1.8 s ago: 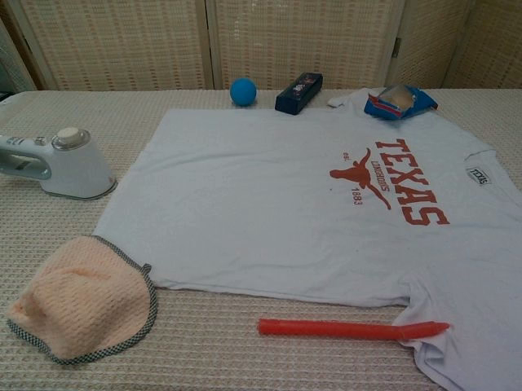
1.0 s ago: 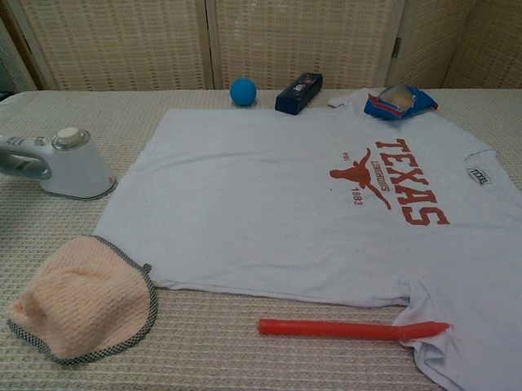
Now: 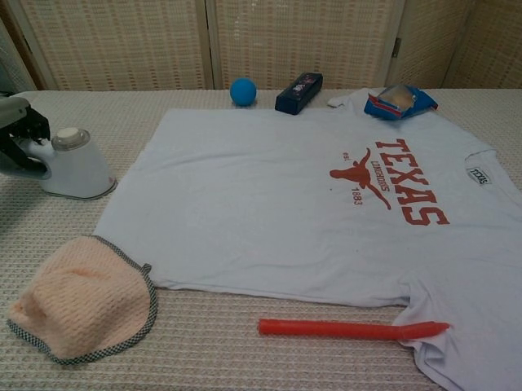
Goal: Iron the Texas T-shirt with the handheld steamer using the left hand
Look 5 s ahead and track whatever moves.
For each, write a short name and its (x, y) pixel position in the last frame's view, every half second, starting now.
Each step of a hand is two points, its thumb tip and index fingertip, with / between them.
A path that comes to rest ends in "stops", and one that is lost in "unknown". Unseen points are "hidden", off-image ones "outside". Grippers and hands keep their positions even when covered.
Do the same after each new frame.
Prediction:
white handheld steamer: (62, 164) (77, 160) (106, 143) (115, 106) (129, 90) (198, 120) (239, 165) (216, 171) (151, 152) (149, 138) (214, 158)
white Texas T-shirt: (336, 211) (337, 211) (339, 211) (342, 211) (345, 211) stops
left robot hand: (45, 169)/(47, 140) (60, 167)/(62, 138) (88, 151)/(91, 118) (97, 110)/(100, 77) (109, 94)/(113, 61) (176, 124)/(183, 87) (221, 163)/(230, 129) (200, 167)/(210, 137) (134, 150)/(142, 122) (130, 142)/(136, 109) (190, 162)/(202, 123)
right robot hand: outside (520, 265)/(511, 208) (504, 295)/(464, 235) (495, 315)/(436, 254) (495, 316)/(435, 257) (495, 315)/(434, 259) (492, 313)/(432, 260) (491, 312)/(431, 260) (492, 310)/(432, 258) (495, 309)/(433, 256) (496, 308)/(435, 256)

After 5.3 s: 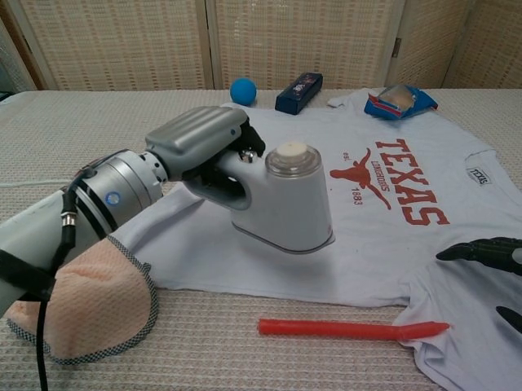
white handheld steamer: (267, 195) (227, 202) (159, 172) (103, 141) (149, 130) (180, 157) (139, 157) (84, 140) (116, 176) (119, 211) (69, 181)
left robot hand: (243, 193)/(261, 154) (208, 195)/(223, 163) (142, 171)/(151, 142) (86, 145)/(90, 116) (130, 136)/(135, 103) (163, 156)/(170, 125) (123, 157)/(130, 126) (65, 146)/(70, 113) (90, 176)/(101, 141) (88, 206)/(106, 173) (42, 183)/(54, 148)
right robot hand: (497, 308)/(436, 257) (498, 307)/(437, 256) (501, 305)/(439, 254) (503, 304)/(440, 252) (500, 308)/(436, 256) (495, 312)/(433, 261) (492, 317)/(430, 266) (491, 318)/(428, 266) (492, 318)/(429, 265) (491, 316)/(428, 265) (488, 314)/(426, 262)

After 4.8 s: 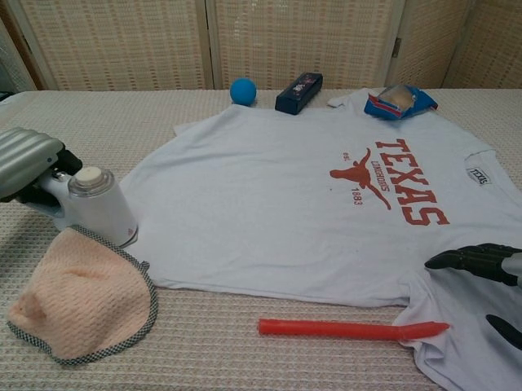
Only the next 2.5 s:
white handheld steamer: (87, 206) (41, 143) (21, 147) (32, 158) (36, 162) (36, 162)
left robot hand: (60, 204)/(76, 172) (16, 152)/(20, 113) (4, 155)/(2, 122) (12, 164)/(11, 105) outside outside
right robot hand: (486, 316)/(425, 265) (490, 310)/(427, 258) (498, 303)/(434, 250) (500, 297)/(437, 245) (518, 255)/(468, 203) outside

